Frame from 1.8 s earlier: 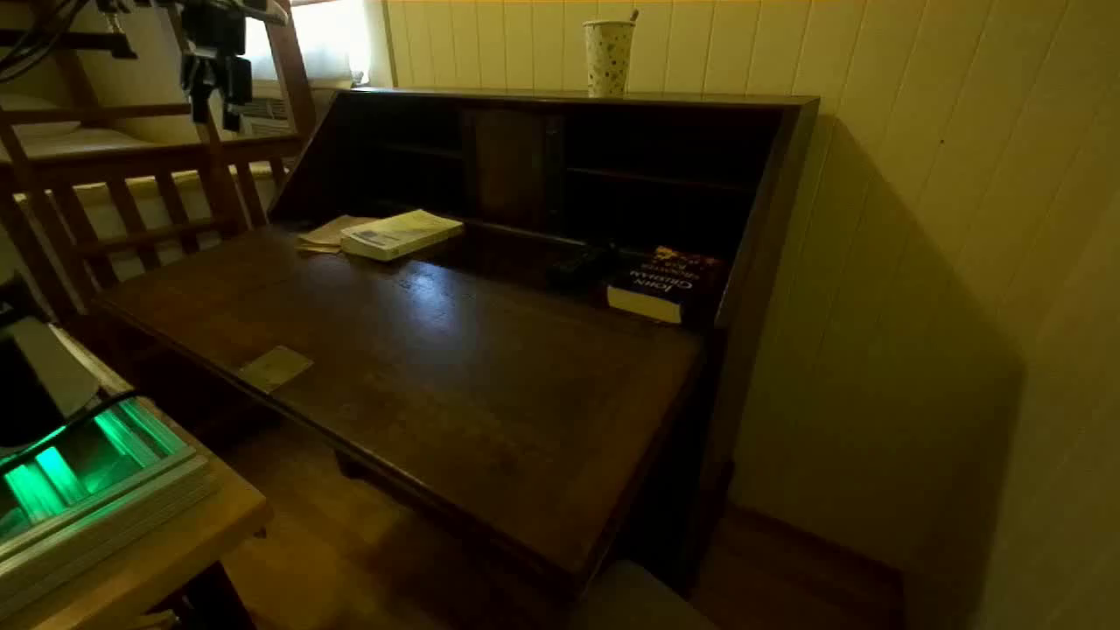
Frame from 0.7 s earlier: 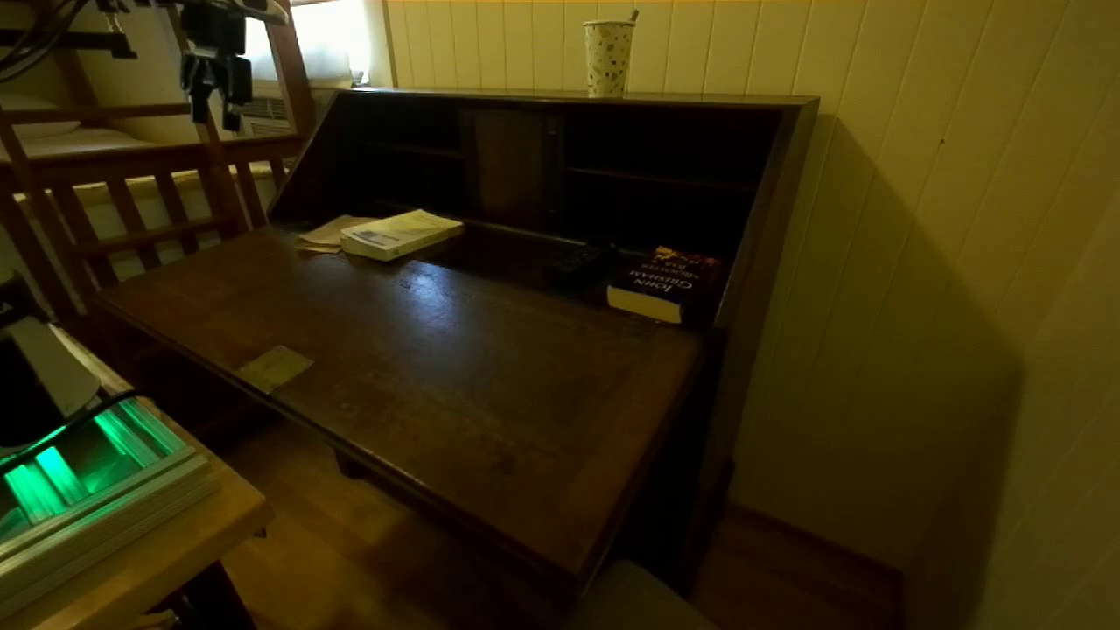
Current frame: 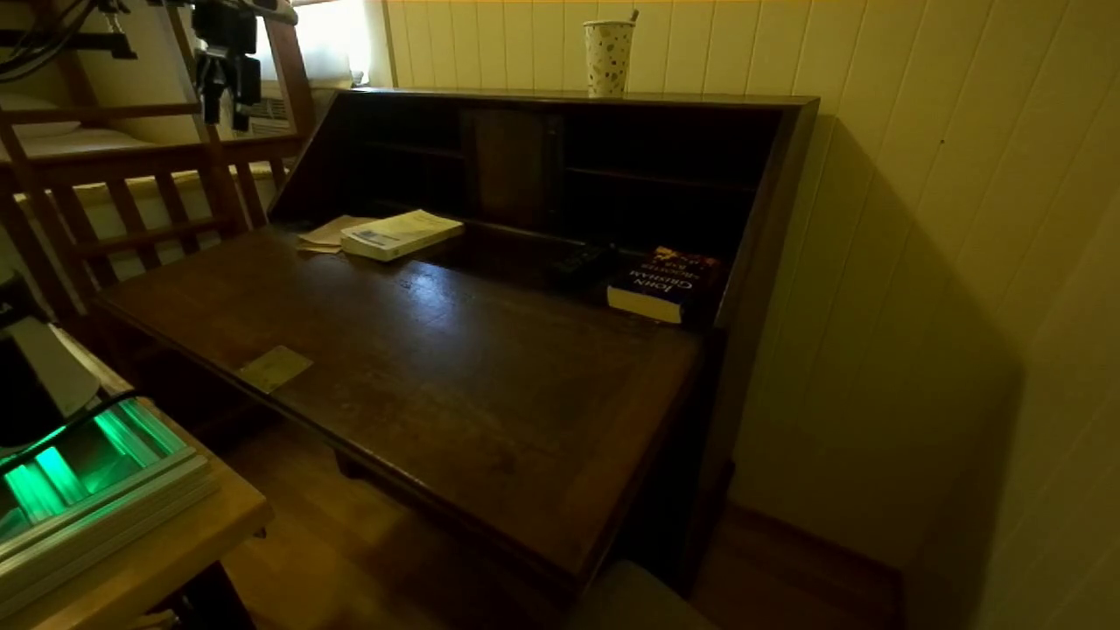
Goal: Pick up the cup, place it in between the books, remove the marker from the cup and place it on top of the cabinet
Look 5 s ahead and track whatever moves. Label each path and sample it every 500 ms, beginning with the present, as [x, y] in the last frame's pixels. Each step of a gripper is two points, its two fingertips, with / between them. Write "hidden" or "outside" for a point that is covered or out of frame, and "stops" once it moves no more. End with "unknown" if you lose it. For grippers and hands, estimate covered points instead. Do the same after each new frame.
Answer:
gripper: [234, 133]/[208, 128] [287, 122]/[266, 118] [352, 68]/[328, 75] [370, 36]/[346, 45] [371, 37]/[346, 46] [432, 16]/[410, 24] outside/[473, 7] outside/[516, 2] outside/[519, 2] outside outside

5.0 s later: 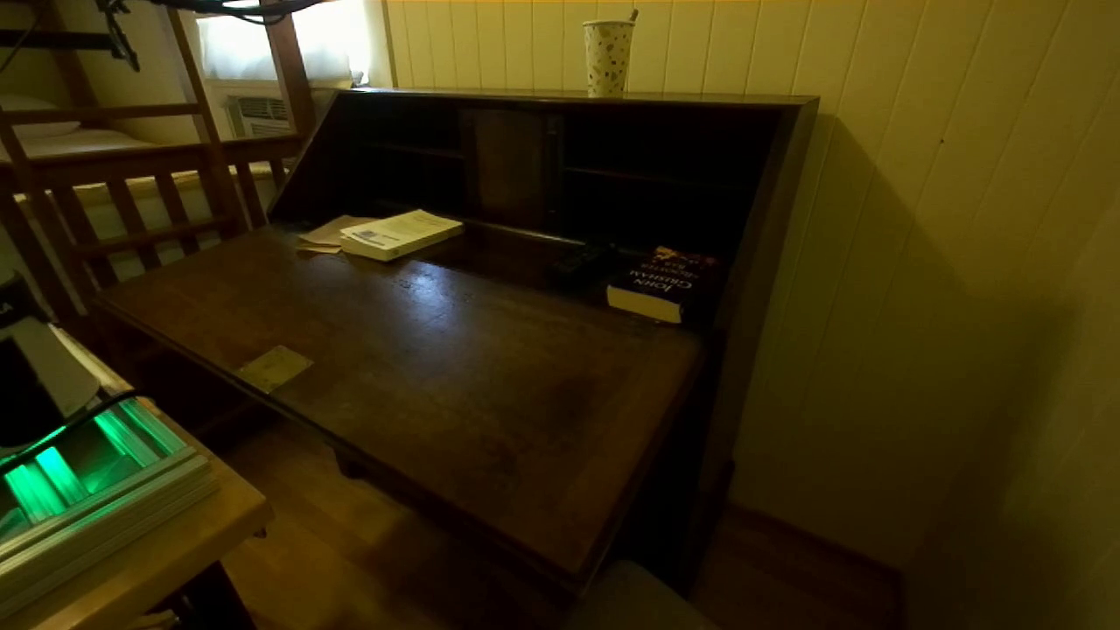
speckled paper cup: [607, 58] [607, 58] [607, 58] [606, 57] [604, 57] [599, 56] [545, 46] [485, 37] [457, 65] [461, 93] [465, 121]
gripper: outside outside outside/[597, 6] [641, 2]/[606, 9] [635, 25]/[606, 29] [613, 50]/[602, 50] [566, 41]/[565, 41] [505, 28]/[504, 28] [480, 60]/[479, 60] [485, 112]/[484, 111] [485, 117]/[484, 117]

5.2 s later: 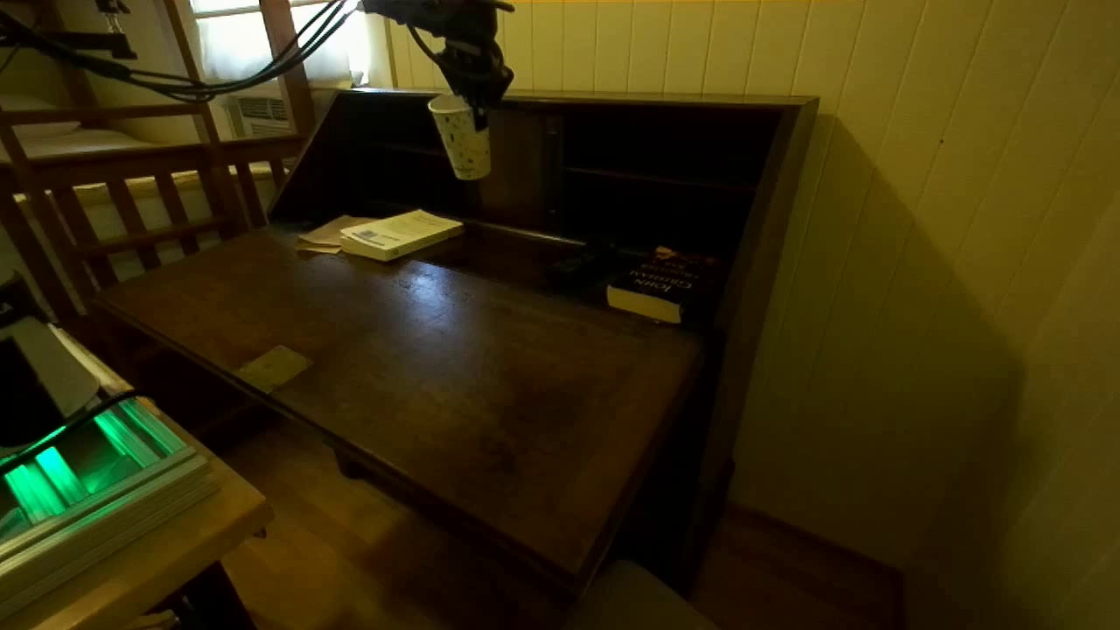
speckled paper cup: [462, 137] [458, 183] [455, 219] [465, 229] [478, 231] stops
gripper: [482, 135]/[480, 134] [476, 189]/[475, 188] [472, 222]/[471, 221] [482, 232]/[481, 231] [495, 233]/[493, 233] [506, 236]/[492, 229] [521, 225]/[487, 211] [530, 199]/[493, 187] [530, 190]/[499, 177] [522, 190]/[497, 177] [513, 197]/[493, 183]

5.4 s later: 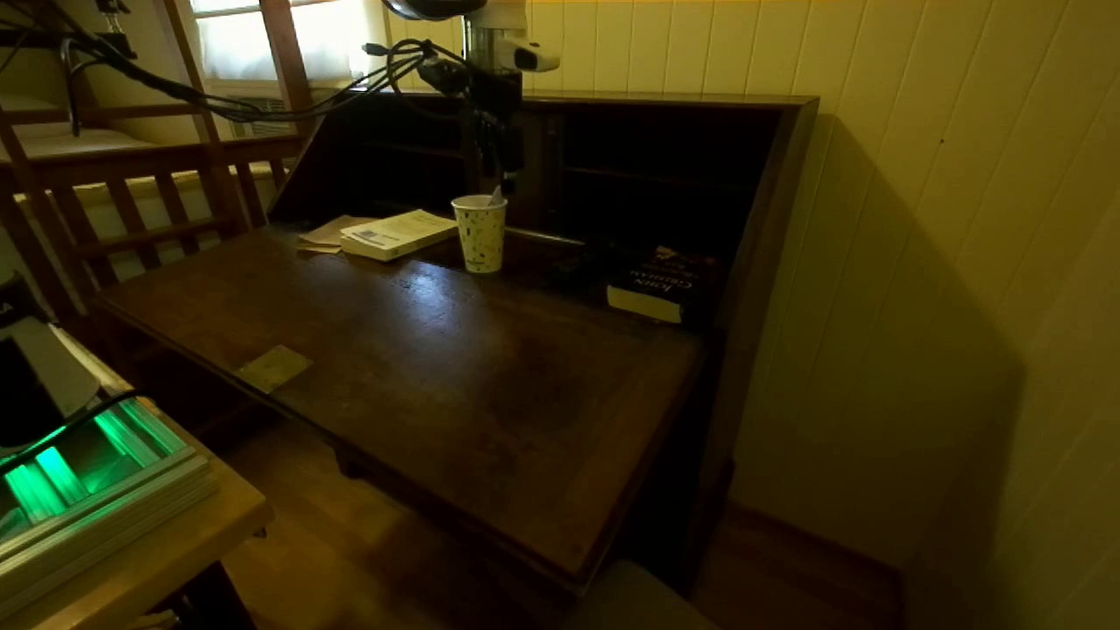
marker with black cap: [485, 226] [485, 226] [485, 226] [485, 226] [485, 226] [485, 226] [485, 226] [487, 214] [490, 194] [494, 172] [498, 146]
gripper: [508, 200]/[491, 186] [503, 203]/[492, 191] [500, 203]/[492, 193] [499, 205]/[491, 195] [500, 206]/[493, 197] [498, 206]/[495, 203] [498, 206]/[496, 202] [499, 203]/[496, 200] [501, 185]/[498, 182] [504, 154]/[500, 152] [505, 125]/[500, 123]

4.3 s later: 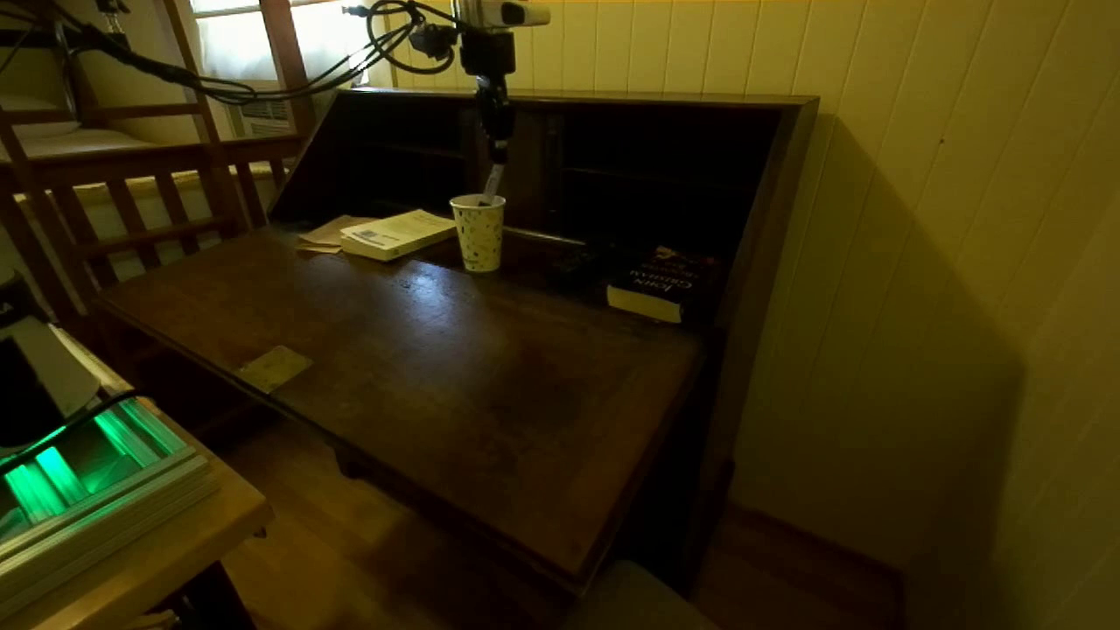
marker with black cap: [492, 184] [496, 158] [500, 133] [508, 108] [530, 86] [560, 68] [585, 58] [605, 54] [620, 58] [627, 71] [630, 91]
gripper: [502, 169]/[499, 167] [505, 137]/[501, 136] [506, 109]/[501, 107] [515, 74]/[509, 74] [536, 47]/[528, 49] [565, 32]/[555, 36] [584, 30]/[573, 37] [598, 27]/[588, 36] [612, 39]/[603, 49] [614, 50]/[606, 59] [618, 38]/[592, 66]

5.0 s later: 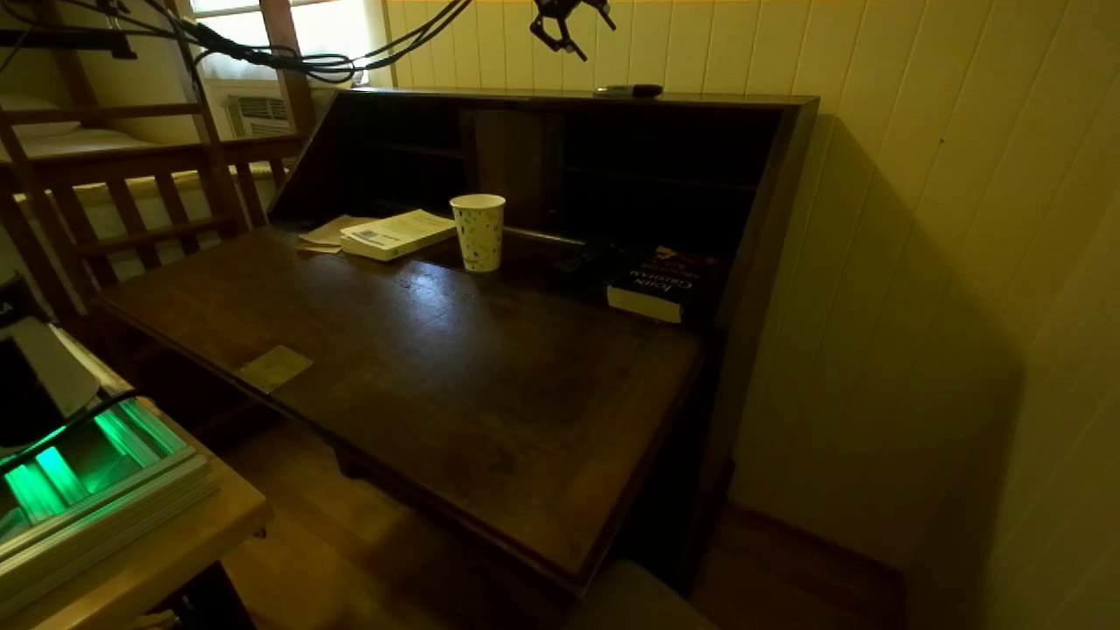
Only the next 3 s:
gripper: [618, 38]/[592, 66] [619, 22]/[580, 62] [602, 9]/[561, 40] [562, 14]/[521, 32] [504, 30]/[465, 37] [465, 72]/[428, 72] [442, 108]/[407, 103]

